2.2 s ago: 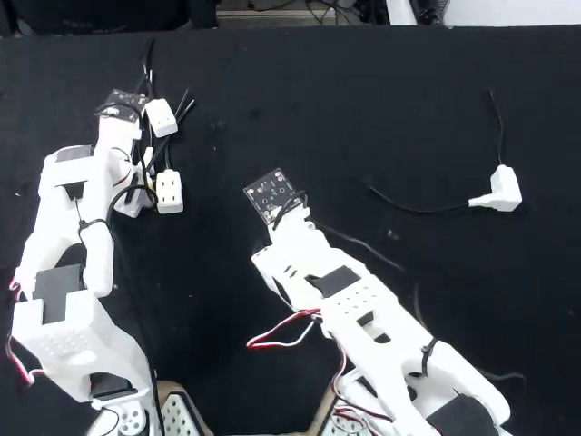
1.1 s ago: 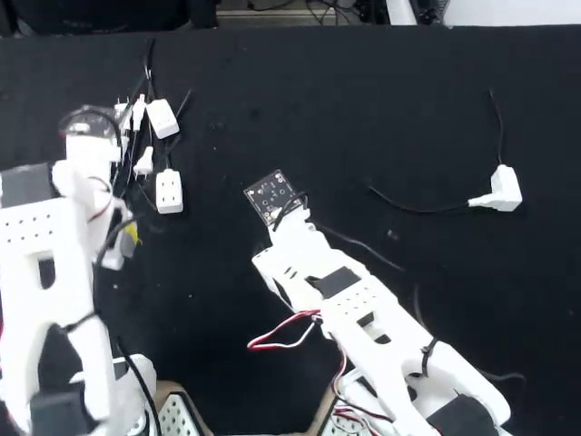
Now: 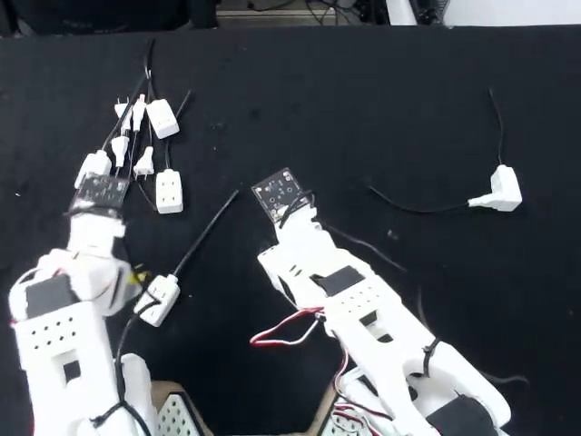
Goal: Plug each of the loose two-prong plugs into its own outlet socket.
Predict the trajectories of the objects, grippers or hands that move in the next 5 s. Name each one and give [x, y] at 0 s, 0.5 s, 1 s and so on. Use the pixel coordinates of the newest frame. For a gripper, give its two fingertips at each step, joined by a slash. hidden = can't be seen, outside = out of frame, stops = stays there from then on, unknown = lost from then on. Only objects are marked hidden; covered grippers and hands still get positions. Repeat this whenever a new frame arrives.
white outlet socket with black cord: [159, 298] [185, 304] [197, 307] [188, 306] [215, 305] [223, 304] [222, 305] [222, 306] [222, 307] [219, 309] [217, 311]
left gripper: [146, 280]/[123, 277] [169, 302]/[151, 297] [178, 318]/[165, 311] [167, 322]/[156, 315] [200, 330]/[187, 322] [206, 279]/[175, 278] [203, 248]/[158, 252] [205, 248]/[157, 254] [205, 253]/[155, 260] [202, 262]/[151, 270] [199, 272]/[148, 279]
right gripper: [298, 283]/[310, 274] [327, 268]/[341, 262] [345, 259]/[360, 255] stops

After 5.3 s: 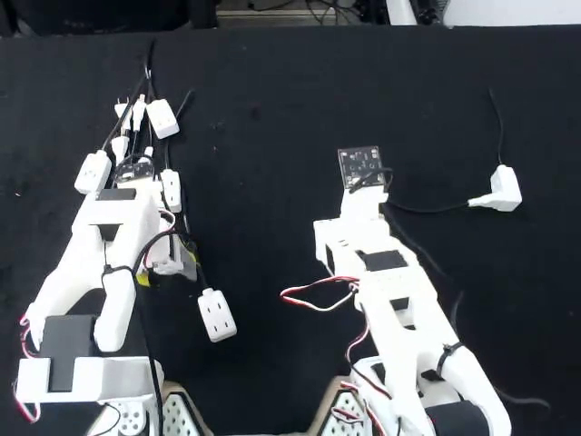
white outlet socket with black cord: [216, 312] [218, 312] [265, 293] [290, 277] [290, 277] [288, 279] [285, 279] [283, 279] [271, 278] [250, 275] [238, 273]
left gripper: [197, 278]/[146, 285] [199, 304]/[153, 298] [246, 291]/[226, 293] [263, 271]/[240, 277] [221, 224]/[172, 238] [209, 241]/[163, 255] [163, 250]/[117, 269] [159, 245]/[104, 263] [168, 243]/[112, 257] [167, 251]/[119, 262] [167, 253]/[123, 263]
right gripper: [346, 259]/[360, 255] [346, 259]/[360, 255] [371, 252]/[385, 252] [377, 251]/[391, 252] [377, 251]/[391, 252] [377, 251]/[391, 252] [364, 252]/[380, 252] [344, 262]/[360, 259] [320, 272]/[335, 266] [296, 277]/[310, 269] [280, 280]/[294, 271]

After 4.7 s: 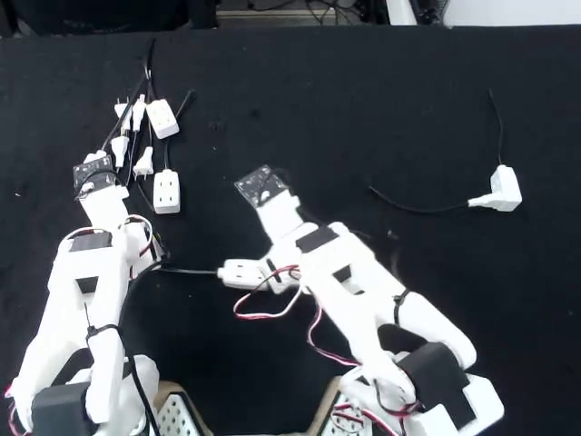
left gripper: [167, 254]/[123, 263] [166, 253]/[123, 265] [163, 255]/[125, 267] [160, 253]/[126, 264] [155, 244]/[121, 257] [151, 236]/[115, 249] [140, 222]/[102, 234] [129, 206]/[86, 216] [117, 190]/[71, 198] [113, 213]/[68, 216] [109, 219]/[68, 223]
right gripper: [286, 280]/[300, 271] [275, 293]/[288, 283] [271, 305]/[283, 293] [282, 290]/[295, 279] [297, 283]/[310, 274] [312, 277]/[326, 269] stops

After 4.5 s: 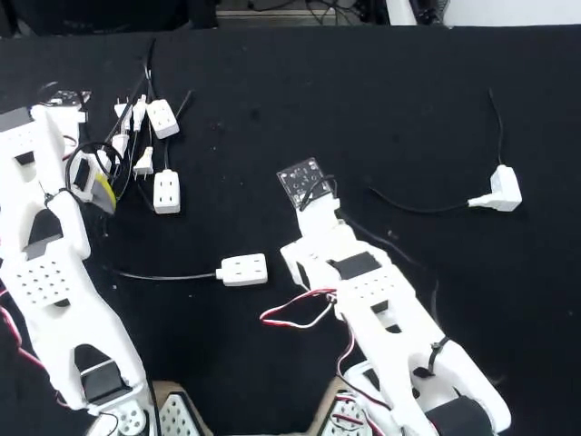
white two-prong plug with black cord: [118, 156] [118, 156] [118, 156] [117, 156] [111, 166] [80, 207] [48, 243] hidden hidden hidden hidden
left gripper: [113, 213]/[68, 216] [109, 219]/[68, 223] [115, 226]/[77, 229] [120, 232]/[92, 233] [89, 235]/[77, 236] [37, 263]/[26, 268] [24, 301]/[1, 308] [52, 270]/[12, 281] [62, 243]/[25, 253] [56, 243]/[34, 249] [46, 225]/[28, 230]

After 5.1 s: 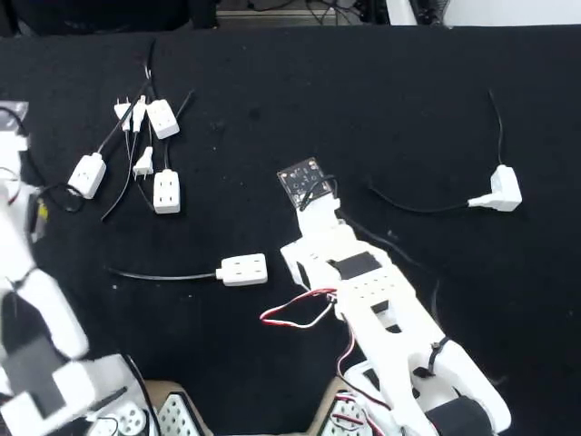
white two-prong plug with black cord: hidden hidden hidden hidden [292, 277] [292, 277] [292, 277] [291, 277] [287, 277] [286, 274] [302, 252]
left gripper: [44, 221]/[25, 225] [209, 221]/[191, 221] [203, 232]/[178, 233] [196, 242]/[166, 244] [191, 250]/[158, 253] [188, 253]/[157, 256] [185, 255]/[155, 260] stops
right gripper: [315, 275]/[329, 268] [374, 256]/[389, 256] [362, 259]/[381, 258] [350, 262]/[373, 260] [337, 266]/[362, 263] [321, 274]/[349, 267] [305, 281]/[335, 272] [296, 282]/[326, 274] [296, 273]/[324, 270] [294, 264]/[315, 262] [308, 243]/[323, 242]

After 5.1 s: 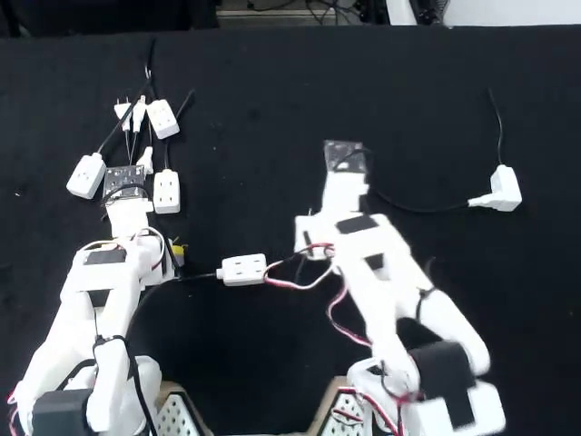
white two-prong plug with black cord: [307, 245] [315, 227] [325, 228] hidden hidden hidden hidden hidden hidden hidden hidden
right gripper: [312, 237]/[328, 237] [331, 245]/[348, 236] [339, 233]/[363, 224] [331, 231]/[352, 222] [324, 228]/[341, 221] [329, 228]/[344, 220] [342, 230]/[356, 220] [356, 241]/[367, 228] [346, 286]/[355, 271] [342, 293]/[351, 278] [342, 293]/[352, 279]

